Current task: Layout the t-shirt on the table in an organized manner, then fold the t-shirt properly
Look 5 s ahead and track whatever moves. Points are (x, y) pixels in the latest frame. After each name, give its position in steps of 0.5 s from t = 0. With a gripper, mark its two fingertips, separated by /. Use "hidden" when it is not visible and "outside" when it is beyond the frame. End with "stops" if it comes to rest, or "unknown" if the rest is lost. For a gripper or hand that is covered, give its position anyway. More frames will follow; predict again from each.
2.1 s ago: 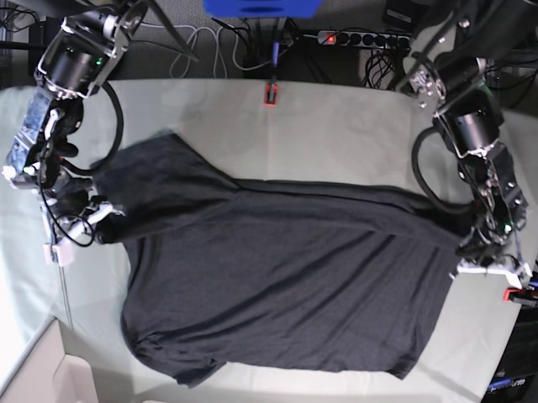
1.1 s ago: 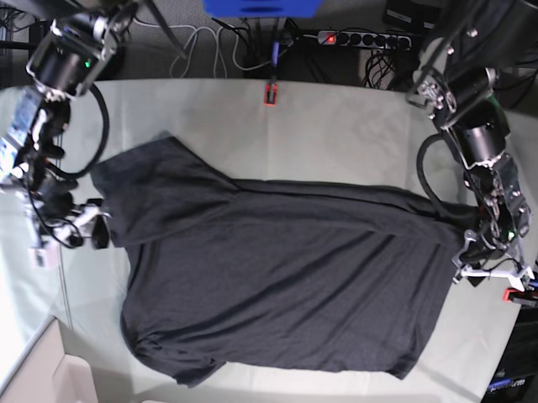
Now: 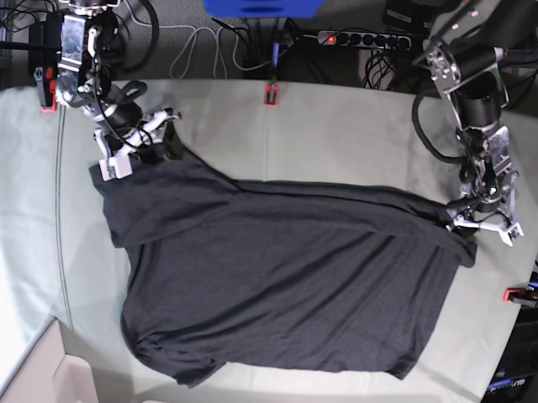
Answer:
robot's left gripper: (489, 210)/(466, 228) (491, 206)/(469, 222) (492, 204)/(469, 221) (492, 203)/(469, 219) (493, 200)/(470, 216) (493, 200)/(470, 216) (491, 200)/(469, 217) (481, 218)/(462, 230) (461, 229)/(460, 230) (463, 227)/(461, 227) (462, 220)/(460, 220)
robot's right gripper: (177, 152)/(155, 155) (196, 142)/(174, 147) (185, 142)/(183, 142) (171, 215)/(169, 215) (186, 287)/(184, 288) (198, 295)/(195, 296) (191, 258)/(166, 267) (186, 180)/(161, 189) (160, 175)/(135, 182) (125, 199)/(101, 199) (125, 186)/(122, 186)

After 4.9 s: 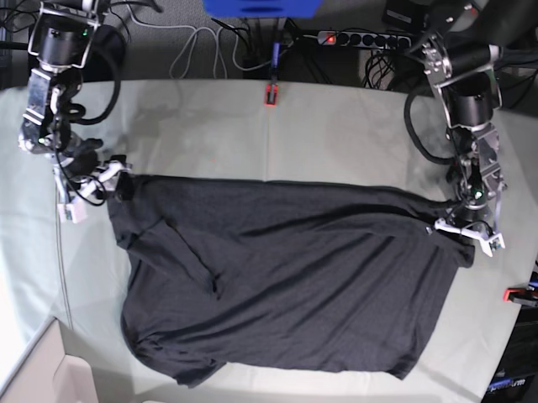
dark gray t-shirt: (279, 271) (278, 269) (274, 270) (263, 264) (262, 252) (264, 239) (266, 217) (266, 203) (266, 199) stops
robot's left gripper: (462, 226)/(461, 226) (493, 214)/(492, 215) (518, 228)/(517, 229) (519, 232)/(518, 233) (522, 216)/(521, 217) (521, 186)/(520, 187) (517, 158)/(516, 159) (501, 135)/(500, 136) (500, 127)/(495, 129) (536, 167)/(505, 177) (456, 291)/(424, 297)
robot's right gripper: (130, 192)/(111, 191) (102, 186)/(100, 187) (68, 191)/(66, 192) (40, 203)/(38, 203) (38, 187)/(36, 187) (48, 171)/(46, 171) (61, 124)/(58, 125) (80, 96)/(78, 96) (83, 97)/(62, 99) (62, 135)/(39, 135) (58, 147)/(35, 147)

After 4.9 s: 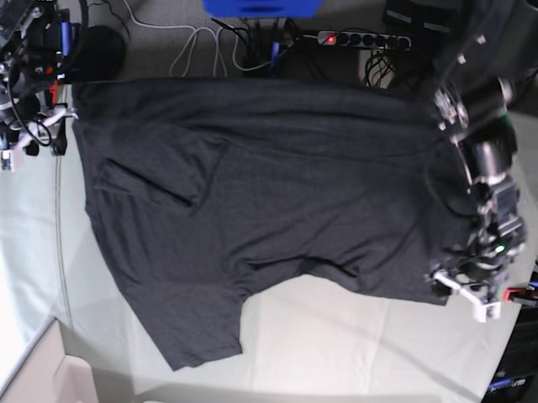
robot's left gripper: (471, 287)/(439, 293) (487, 277)/(457, 286) (466, 256)/(436, 264) (454, 259)/(451, 260) (479, 257)/(457, 263) (467, 250)/(444, 256) (456, 251)/(455, 252) (461, 265)/(460, 265) (466, 263)/(465, 264) (469, 260)/(468, 260) (470, 260)/(468, 260)
robot's right gripper: (60, 149)/(37, 149) (59, 148)/(36, 148) (60, 148)/(37, 148) (60, 148)/(37, 148) (60, 148)/(37, 148) (60, 150)/(37, 150) (52, 168)/(29, 168) (63, 209)/(40, 209) (89, 259)/(68, 258) (121, 270)/(99, 268) (123, 260)/(100, 257)

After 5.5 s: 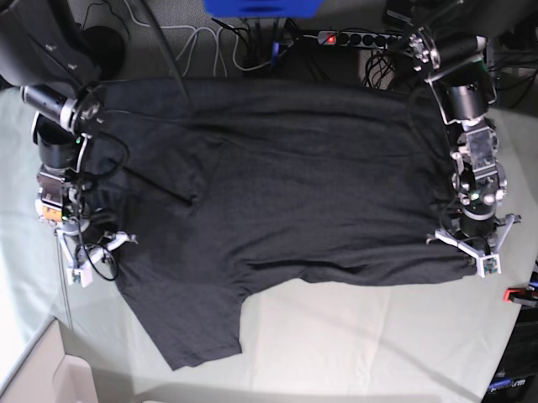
dark gray t-shirt: (266, 197) (266, 191) (266, 185) (268, 171) (265, 162) (264, 156) (263, 151) (263, 147) stops
robot's left gripper: (471, 260)/(470, 260) (474, 276)/(473, 277) (480, 268)/(478, 269) (486, 243)/(485, 244) (483, 200)/(482, 201) (498, 189)/(496, 189) (493, 171)/(491, 171) (486, 157)/(484, 157) (477, 147)/(474, 148) (479, 146)/(460, 152) (481, 145)/(459, 152)
robot's right gripper: (115, 257)/(111, 257) (97, 260)/(95, 260) (77, 247)/(75, 247) (71, 206)/(69, 206) (98, 156)/(96, 156) (89, 140)/(88, 140) (92, 123)/(91, 123) (98, 114)/(96, 115) (101, 102)/(86, 105) (95, 190)/(72, 193) (125, 240)/(105, 239)

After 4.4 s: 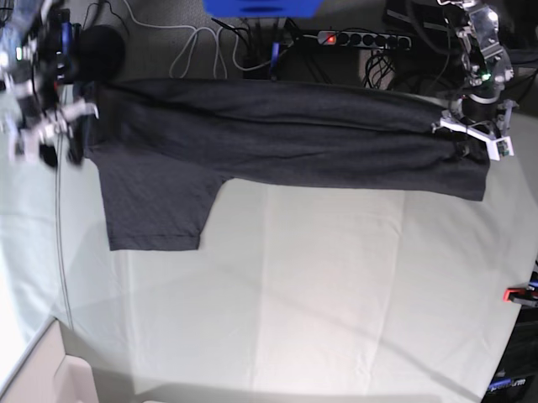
dark gray t-shirt: (263, 144) (263, 144) (263, 144) (271, 141) (278, 138) (281, 135) stops
robot's right gripper: (80, 164)/(59, 166) (126, 248)/(105, 247) (125, 235)/(106, 232) (120, 223)/(119, 224) (126, 175)/(125, 176) (131, 118)/(129, 118) (106, 107)/(104, 108) (116, 113)/(115, 113) (84, 128)/(83, 128) (101, 150)/(100, 150) (101, 124)/(97, 124)

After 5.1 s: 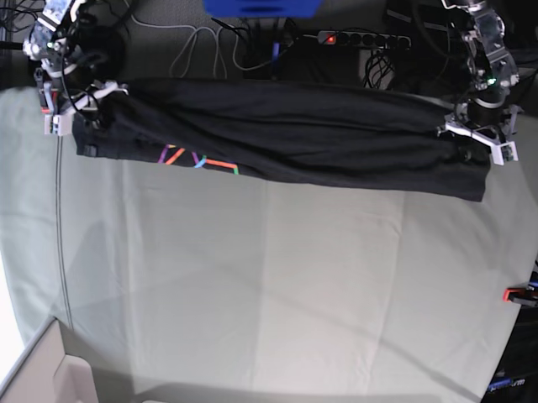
dark gray t-shirt: (283, 134) (283, 134) (283, 134) (278, 135) (249, 136) (230, 135) (226, 133) stops
robot's left gripper: (485, 151)/(463, 157) (496, 151)/(459, 162) (489, 155)/(451, 169) (466, 169)/(462, 170) (375, 193)/(370, 192) (249, 150)/(245, 146) (230, 140)/(226, 136) (223, 166)/(191, 134) (285, 143)/(253, 116) (214, 128)/(190, 95) (263, 152)/(232, 121)
robot's right gripper: (106, 124)/(97, 123) (106, 130)/(90, 129) (106, 130)/(90, 129) (106, 131)/(90, 129) (106, 131)/(90, 129) (106, 130)/(90, 129) (106, 130)/(90, 128) (106, 130)/(90, 128) (106, 130)/(89, 128) (103, 130)/(87, 128) (72, 129)/(54, 124)

